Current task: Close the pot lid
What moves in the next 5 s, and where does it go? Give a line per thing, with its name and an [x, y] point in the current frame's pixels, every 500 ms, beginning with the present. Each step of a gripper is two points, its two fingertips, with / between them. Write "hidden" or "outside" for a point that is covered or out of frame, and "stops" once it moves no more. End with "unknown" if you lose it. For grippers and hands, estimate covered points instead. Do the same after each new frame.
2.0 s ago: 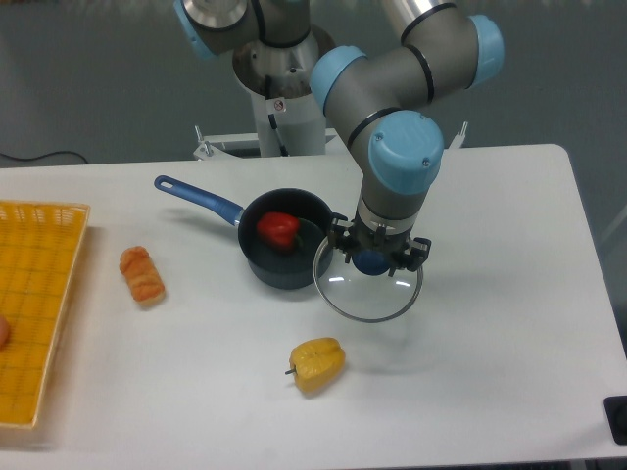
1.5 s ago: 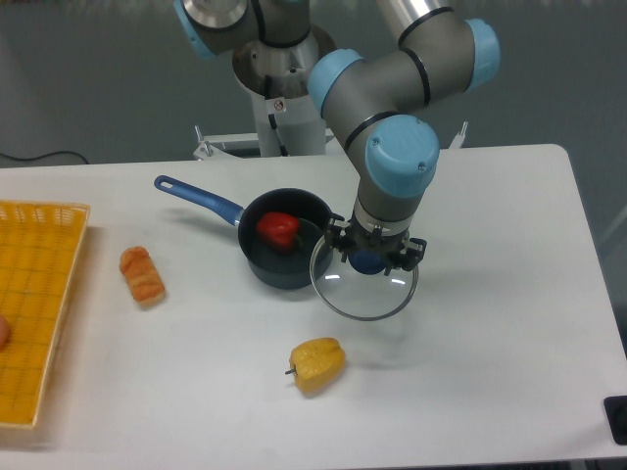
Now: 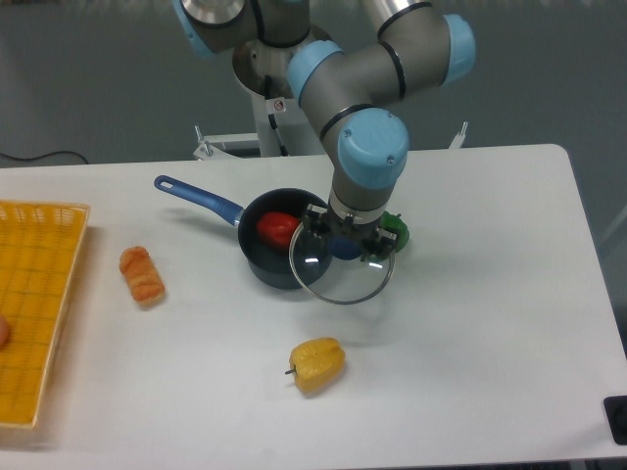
glass lid with blue knob: [342, 260] [319, 253] [303, 246] [292, 238] [288, 234] stops
gripper: [362, 257]/[328, 245] [338, 251]/[306, 237] [316, 244]/[284, 228] [306, 236]/[276, 220] [301, 233]/[271, 217] stops

